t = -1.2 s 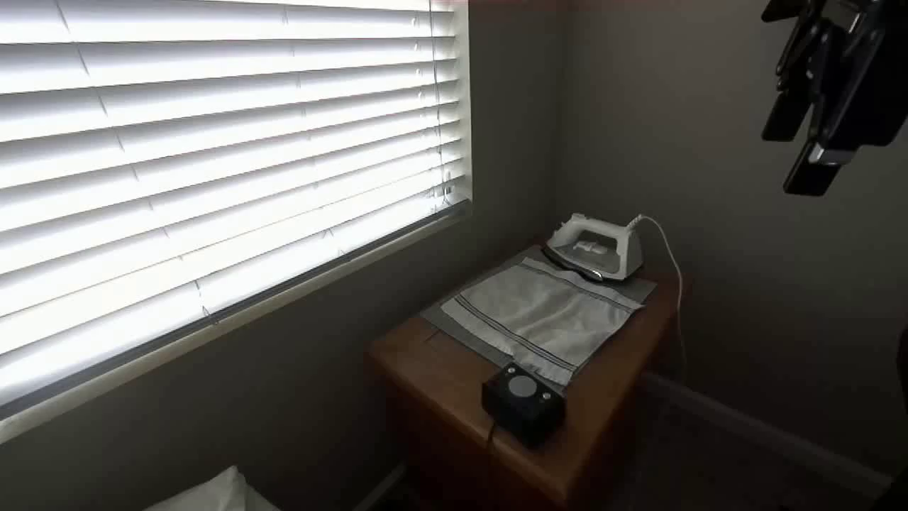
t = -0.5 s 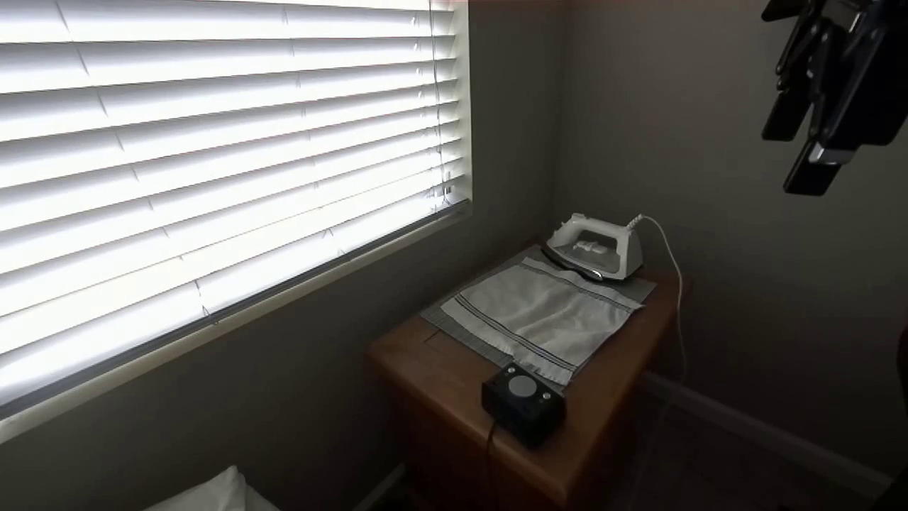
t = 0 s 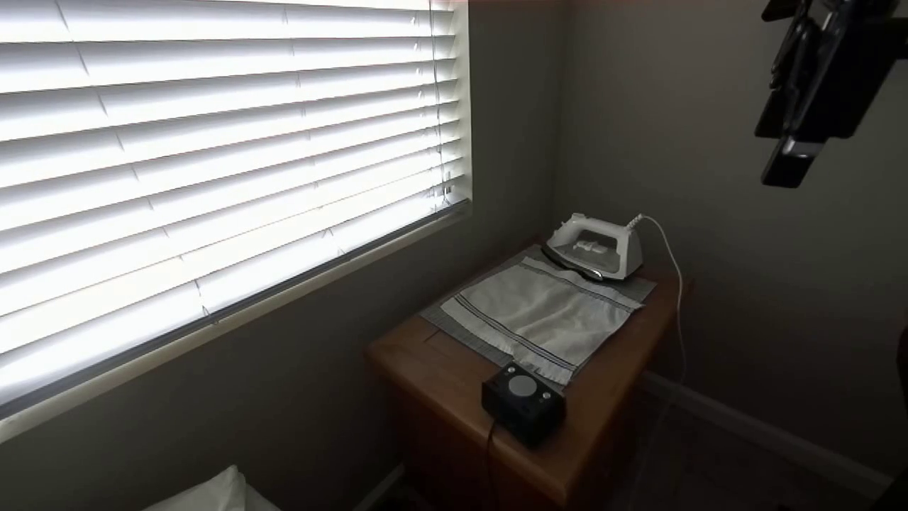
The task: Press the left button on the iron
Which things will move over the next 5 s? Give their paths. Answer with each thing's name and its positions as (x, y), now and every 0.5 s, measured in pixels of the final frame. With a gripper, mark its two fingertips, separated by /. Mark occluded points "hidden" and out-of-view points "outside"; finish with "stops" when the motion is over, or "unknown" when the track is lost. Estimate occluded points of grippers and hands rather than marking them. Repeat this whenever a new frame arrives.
gripper: (769, 140)/(777, 184) (706, 129)/(668, 144) (678, 129)/(628, 130) (658, 136)/(605, 130) (645, 140)/(595, 132) (645, 140)/(596, 131) (627, 153)/(595, 146) (592, 179)/(584, 177) (582, 194)/(581, 194) (579, 200)/(579, 200) (580, 204)/(579, 204)

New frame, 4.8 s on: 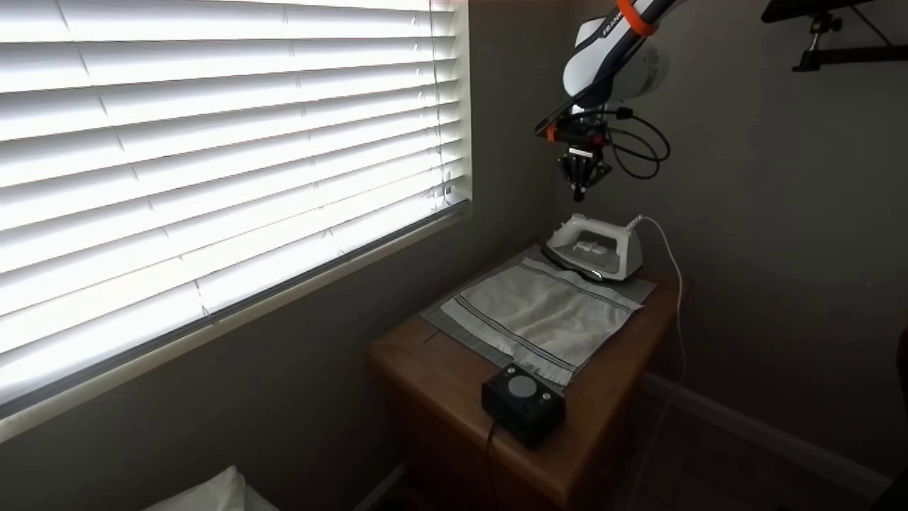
gripper: (579, 201)/(579, 200) (582, 212)/(581, 212) (581, 215)/(581, 215) (577, 214)/(576, 214) (576, 217)/(576, 217) (577, 218)/(576, 218) (576, 220)/(575, 220) (575, 220)/(574, 220) (568, 199)/(563, 198) (609, 182)/(580, 182) (643, 182)/(598, 189)

